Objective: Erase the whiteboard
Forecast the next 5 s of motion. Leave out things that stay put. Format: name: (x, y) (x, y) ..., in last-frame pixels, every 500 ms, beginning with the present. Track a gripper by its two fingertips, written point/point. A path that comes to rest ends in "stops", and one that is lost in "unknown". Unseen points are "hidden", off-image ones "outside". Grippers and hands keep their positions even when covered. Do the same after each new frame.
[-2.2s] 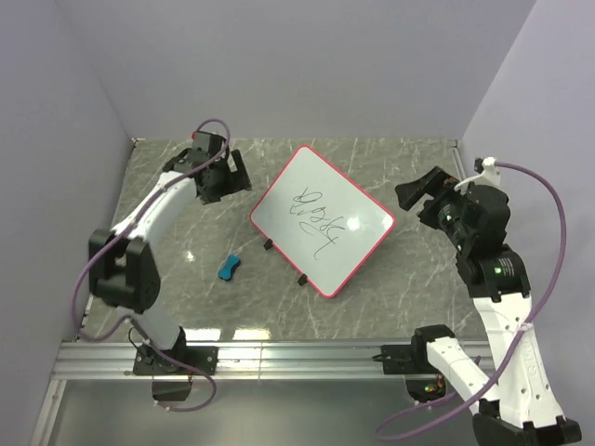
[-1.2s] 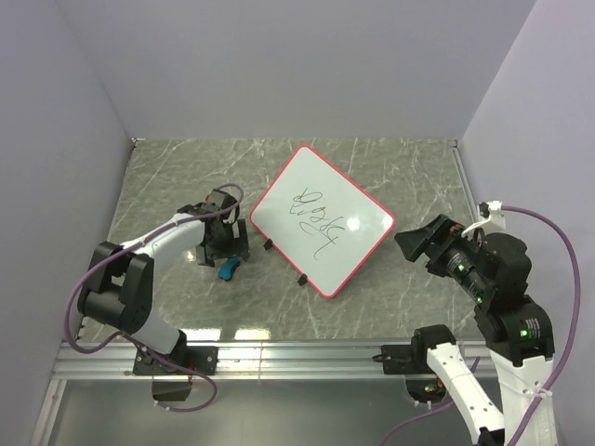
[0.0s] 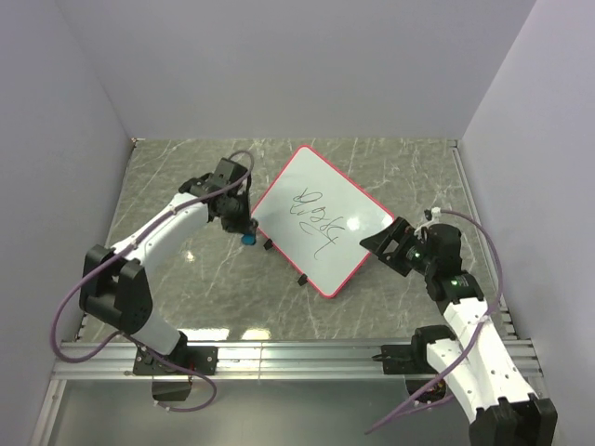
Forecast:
blue bone-shaped eraser: (249, 232) (300, 237) (316, 241) (326, 244) (324, 246) (324, 238) (326, 214) (290, 205) (324, 223) (331, 199) (316, 186)
red-framed whiteboard: (321, 220) (321, 220) (323, 218) (326, 215) (328, 212) (328, 212) (329, 212) (329, 210) (328, 208) stops
robot's left gripper: (250, 233)/(251, 232) (302, 236)/(304, 236) (327, 242)/(328, 242) (346, 241)/(347, 242) (313, 249)/(314, 250) (318, 246)/(319, 246) (342, 213)/(343, 213) (286, 204)/(287, 204) (336, 227)/(337, 227) (336, 206)/(336, 206) (299, 180)/(299, 180)
robot's right gripper: (363, 241)/(380, 255) (360, 236)/(371, 248) (358, 240)/(360, 242) (360, 236)/(360, 236) (359, 238)/(360, 239) (359, 236)/(360, 237) (359, 239)/(361, 240) (355, 236)/(356, 237) (354, 234)/(355, 235) stops

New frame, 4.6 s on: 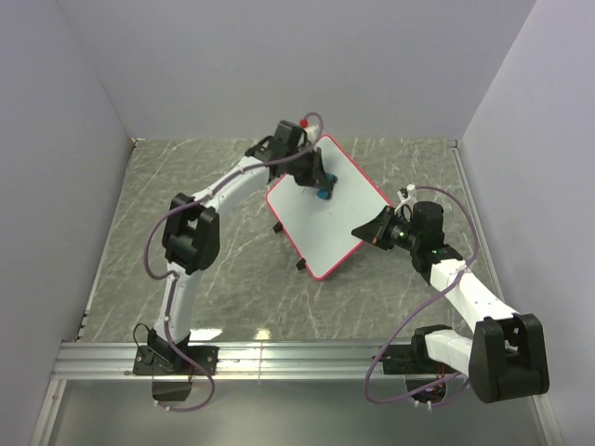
blue bone-shaped eraser: (327, 187) (313, 186) (332, 203) (327, 216) (311, 214) (304, 190) (297, 169) (312, 169) (331, 168) (290, 163) (242, 195)
robot's left gripper: (327, 187)/(328, 187) (299, 181)/(300, 181) (348, 212)/(348, 212) (336, 203)/(337, 204) (314, 216)/(315, 216) (342, 211)/(343, 211) (295, 171)/(296, 171) (319, 170)/(320, 170) (336, 169)/(337, 169) (295, 170)/(295, 170) (239, 180)/(240, 179)
robot's right gripper: (354, 232)/(354, 233) (353, 232)/(353, 232) (353, 232)/(354, 232) (353, 230)/(354, 231) (352, 229)/(353, 229) (353, 229)/(354, 229) (351, 227)/(352, 227) (351, 227)/(351, 227) (351, 227)/(352, 227) (351, 228)/(352, 228) (348, 245)/(362, 253)

